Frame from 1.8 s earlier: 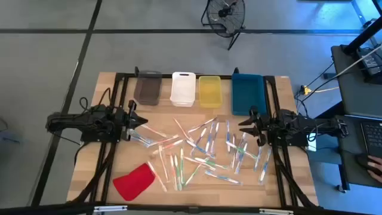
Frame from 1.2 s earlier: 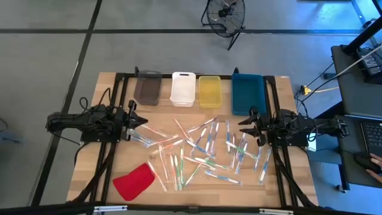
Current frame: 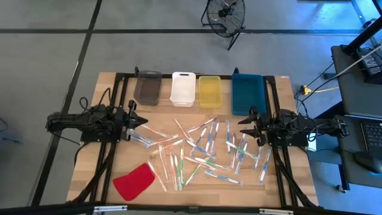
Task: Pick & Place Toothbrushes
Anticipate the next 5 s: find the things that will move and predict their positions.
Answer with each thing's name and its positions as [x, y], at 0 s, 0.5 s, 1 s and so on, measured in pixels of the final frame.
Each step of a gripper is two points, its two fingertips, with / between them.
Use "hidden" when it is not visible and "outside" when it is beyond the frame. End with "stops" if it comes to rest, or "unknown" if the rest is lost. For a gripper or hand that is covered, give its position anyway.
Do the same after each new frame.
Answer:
robot's right gripper: [240, 131]/[238, 123] [240, 130]/[238, 124] [240, 130]/[238, 125] [240, 129]/[239, 125] [240, 129]/[239, 125] [240, 130]/[238, 125] [240, 130]/[238, 124] [241, 130]/[239, 123] [253, 124]/[250, 115] [265, 120]/[262, 111] [272, 115]/[268, 105]

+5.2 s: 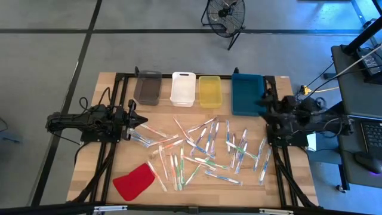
green wrapped toothbrush: [241, 150] [241, 150] [241, 150] [241, 150] [241, 150] [241, 150] [241, 150] [242, 148] [241, 132] [241, 109] [248, 96]
robot's right gripper: [256, 112]/[253, 103] [246, 126]/[245, 121] [242, 144]/[243, 138] [240, 149]/[241, 142] [238, 153]/[239, 144] [236, 152]/[238, 146] [237, 149]/[237, 148] [236, 148]/[236, 147] [232, 129]/[233, 129] [238, 104]/[238, 103] [245, 91]/[246, 90]

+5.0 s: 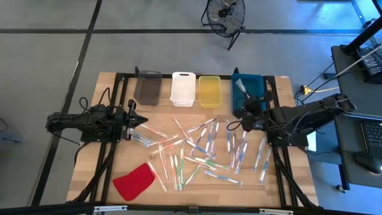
green wrapped toothbrush: [248, 96] [249, 88] [250, 89] [251, 91] [251, 93] stops
robot's left gripper: [148, 120]/[148, 120] [148, 120]/[148, 120] [148, 120]/[148, 120] [148, 120]/[148, 120] [148, 120]/[148, 120] [148, 120]/[148, 120] [148, 120]/[148, 120] [149, 119]/[148, 121] [149, 116]/[148, 121] [148, 108]/[149, 114] [154, 110]/[155, 116]

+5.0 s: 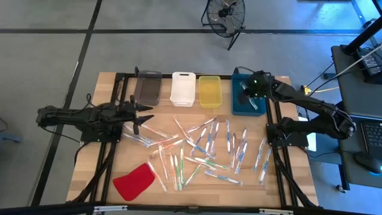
orange wrapped toothbrush: [153, 130] [153, 130] [153, 130] [153, 130] [153, 130] [153, 130] [153, 130] [153, 130] [153, 127] [156, 118] [156, 105]
robot's left gripper: [154, 109]/[155, 116] [153, 117]/[154, 123] [153, 125]/[153, 131] [158, 127]/[158, 133] [155, 128]/[154, 134] [154, 127]/[152, 133] [153, 129]/[152, 132] [152, 130]/[151, 131] [151, 129]/[151, 130] [155, 119]/[155, 120] [161, 102]/[161, 103]
robot's right gripper: [242, 92]/[245, 91] [237, 99]/[239, 98] [229, 104]/[230, 103] [226, 107]/[227, 105] [225, 108]/[226, 107] stops

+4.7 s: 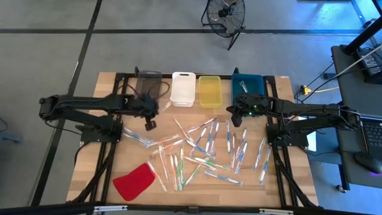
orange wrapped toothbrush: [158, 113] [154, 97] [150, 82] [148, 74] [149, 79] [149, 83] [150, 86] [150, 87] stops
robot's left gripper: [158, 112]/[159, 113] [161, 93]/[162, 93] [153, 77]/[154, 77] [150, 75]/[150, 75] [150, 80]/[150, 80] [151, 85]/[151, 85] [150, 86]/[151, 86] [149, 85]/[151, 86] [149, 86]/[152, 88] [154, 81]/[157, 83] [159, 81]/[163, 84]
robot's right gripper: [226, 109]/[227, 108] [227, 109]/[227, 109] [227, 109]/[227, 109] [227, 110]/[227, 109] [227, 109]/[227, 109] [227, 110]/[227, 109] [227, 109]/[227, 109] [226, 114]/[226, 113] [227, 124]/[227, 123] [234, 133]/[234, 132] [236, 139]/[236, 139]

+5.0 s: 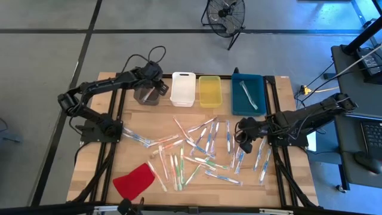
gray wrapped toothbrush: [233, 150] [233, 150] [233, 150] [233, 150] [233, 150] [233, 150] [233, 150] [233, 150] [236, 150] [241, 149] [246, 147]
gray wrapped toothbrush: [241, 143] [241, 143] [241, 143] [241, 143] [241, 143] [241, 143] [241, 143] [241, 143] [242, 143] [245, 142] [251, 141]
blue wrapped toothbrush: [241, 158] [241, 158] [241, 158] [241, 158] [241, 158] [241, 158] [241, 158] [241, 158] [242, 158] [245, 158] [254, 159]
robot's left gripper: [159, 81]/[163, 84] [166, 89]/[169, 92] [168, 104]/[171, 107] [166, 115]/[168, 117] stops
robot's right gripper: [236, 139]/[236, 139] [233, 139]/[233, 139] [236, 134]/[237, 134] [238, 132]/[238, 132] [232, 139]/[232, 139] [225, 137]/[228, 134] [226, 126]/[232, 122] [225, 124]/[230, 121] [224, 126]/[229, 124] [226, 125]/[227, 125] [225, 124]/[226, 123]

